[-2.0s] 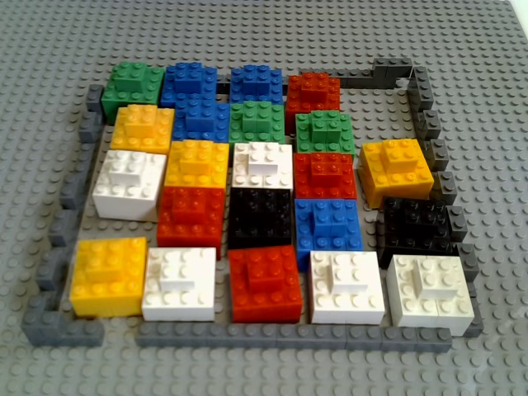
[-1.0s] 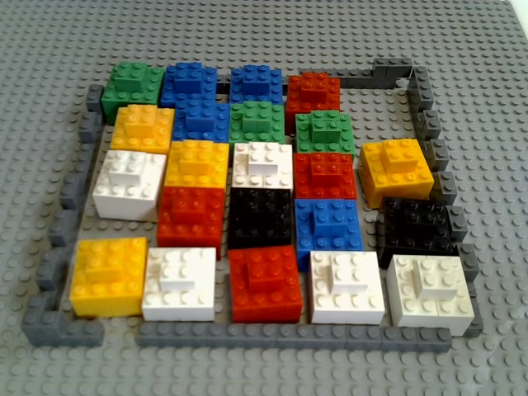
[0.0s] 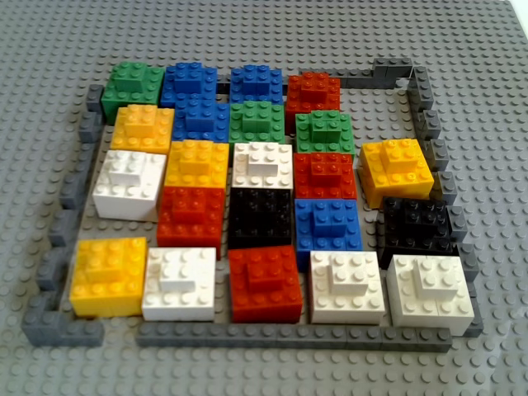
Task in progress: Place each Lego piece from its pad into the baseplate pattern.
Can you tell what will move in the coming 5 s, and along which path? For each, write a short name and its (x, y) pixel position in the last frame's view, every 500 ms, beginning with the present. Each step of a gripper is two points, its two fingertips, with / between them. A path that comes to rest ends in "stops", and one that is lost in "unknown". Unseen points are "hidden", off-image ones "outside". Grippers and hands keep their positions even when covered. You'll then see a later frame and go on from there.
black Lego block: hidden hidden hidden hidden hidden hidden (512, 177) (440, 98) (394, 79) (381, 91) (377, 94)
white Lego block: hidden hidden hidden hidden hidden hidden hidden (38, 186) (41, 183) (49, 186) (59, 194)
left gripper: outside outside outside outside outside outside outside (0, 152)/(31, 167) (2, 151)/(41, 166) (13, 156)/(55, 170) (27, 166)/(69, 179)
right gripper: outside outside outside outside outside outside outside (401, 49)/(444, 44) (380, 64)/(421, 60) (360, 67)/(405, 64) (352, 55)/(406, 53)

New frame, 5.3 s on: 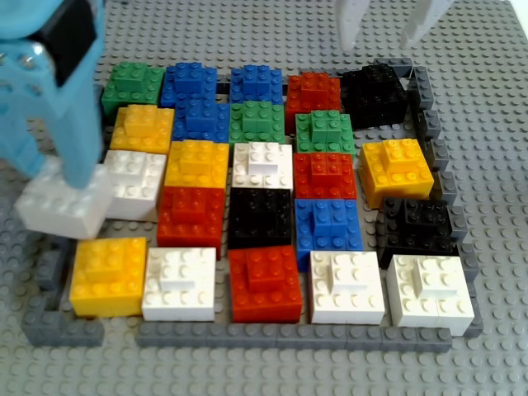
white Lego block: (65, 199) (90, 208) (92, 215) (90, 197) (84, 183) (106, 204) (111, 222) stops
yellow Lego block: (108, 276) (107, 282) (106, 290) (111, 290) (115, 290) (115, 290) (107, 287) stops
white Lego block: (179, 284) (179, 284) (180, 284) (190, 283) (198, 282) stops
white Lego block: (130, 185) (130, 185) (130, 185) (134, 180) (137, 176) (141, 173) stops
left gripper: (35, 172)/(78, 185) (63, 183)/(105, 198) (70, 185)/(112, 200) (66, 166)/(108, 180) (60, 152)/(101, 163) (85, 171)/(127, 186) (92, 176)/(168, 197) outside outside outside outside
right gripper: (346, 49)/(406, 46) (398, 96)/(469, 80) outside outside outside outside outside outside outside outside outside

